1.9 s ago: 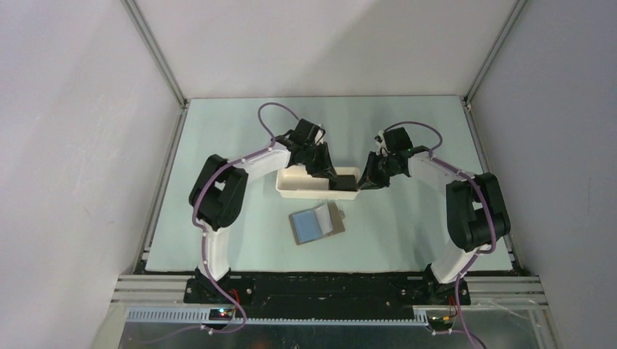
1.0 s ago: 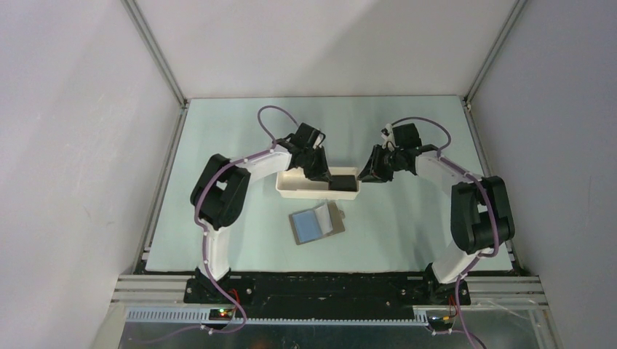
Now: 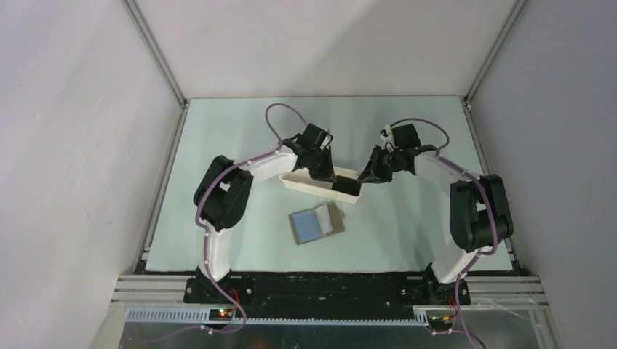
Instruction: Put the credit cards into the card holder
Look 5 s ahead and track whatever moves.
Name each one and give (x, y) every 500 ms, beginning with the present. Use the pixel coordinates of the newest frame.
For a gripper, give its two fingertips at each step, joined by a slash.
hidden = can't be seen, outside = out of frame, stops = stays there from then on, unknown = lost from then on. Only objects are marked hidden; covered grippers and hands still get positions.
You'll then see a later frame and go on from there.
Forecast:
robot's right gripper: (359, 180)/(360, 180) (359, 180)/(359, 180) (359, 178)/(360, 178) (359, 177)/(360, 178) (368, 175)/(376, 180) (364, 191)/(365, 192) stops

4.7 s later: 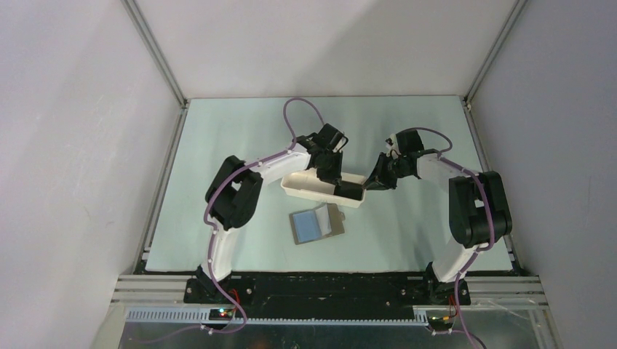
robot's left gripper: (338, 184)/(340, 184) (340, 183)/(341, 183) (342, 181)/(342, 181) (352, 177)/(353, 177) (351, 177)/(355, 177) (357, 177)/(359, 177) (361, 179)/(363, 179) (361, 180)/(362, 180) (352, 184)/(357, 183) stops
robot's right gripper: (363, 187)/(364, 187) (364, 187)/(364, 187) (364, 188)/(364, 188) (364, 188)/(364, 188) (364, 188)/(364, 188) (359, 180)/(371, 187) (360, 175)/(371, 182) (362, 178)/(369, 182) stops

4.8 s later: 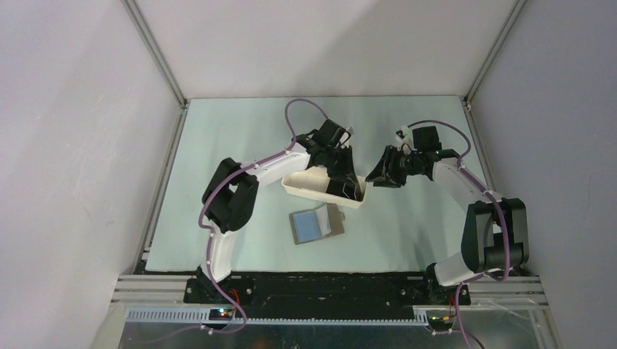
robot's left gripper: (356, 183)/(357, 183) (347, 178)/(355, 177) (348, 179)/(355, 177) (354, 181)/(360, 181) (357, 184)/(361, 183) (359, 190)/(364, 190) (360, 191)/(365, 191) (363, 193)/(365, 193) (362, 192)/(364, 192) (358, 191)/(360, 191) (356, 189)/(359, 189)

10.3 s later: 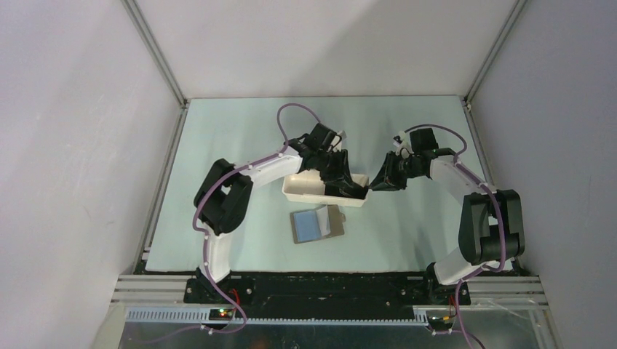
black credit card: (353, 188) (353, 188) (353, 188) (353, 188) (353, 188) (352, 189) (347, 195) (341, 201) (337, 205) (332, 187) (330, 174)
robot's left gripper: (346, 186)/(353, 185) (340, 182)/(352, 182) (329, 165)/(344, 165) (321, 172)/(337, 172) (318, 176)/(334, 176) (313, 174)/(330, 174) (307, 167)/(327, 171) (326, 184)/(333, 197) (339, 202)/(339, 202) (332, 183)/(332, 183) (331, 168)/(331, 168)
robot's right gripper: (370, 187)/(372, 188) (366, 186)/(372, 188) (364, 183)/(368, 184) (361, 183)/(370, 183) (363, 180)/(372, 180) (367, 185)/(367, 185) (362, 168)/(362, 168) (355, 191)/(355, 191) (349, 200)/(349, 200) (352, 186)/(363, 180) (333, 175)/(334, 174)

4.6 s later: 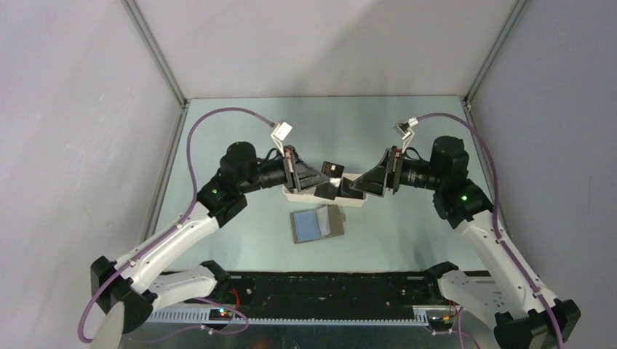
black credit card: (330, 180) (331, 171) (333, 177) (331, 200) (328, 218) (333, 223) (337, 228) stops
open card holder with blue sleeves: (317, 223) (317, 223) (317, 223) (317, 223) (318, 223) (324, 226) (329, 229) stops
robot's left gripper: (329, 177)/(329, 177) (330, 168)/(330, 168) (322, 178)/(326, 178) (287, 213)/(303, 202) (284, 229)/(296, 222) (297, 221)/(300, 220) (304, 225)/(308, 224) stops
robot's right gripper: (349, 184)/(356, 179) (332, 172)/(332, 172) (331, 176)/(331, 176) (330, 205)/(330, 205) (329, 218)/(329, 218) (335, 224)/(335, 224) (338, 230)/(338, 230) (337, 234)/(337, 234) (335, 231)/(335, 231) (334, 229)/(334, 229) (340, 230)/(340, 230)

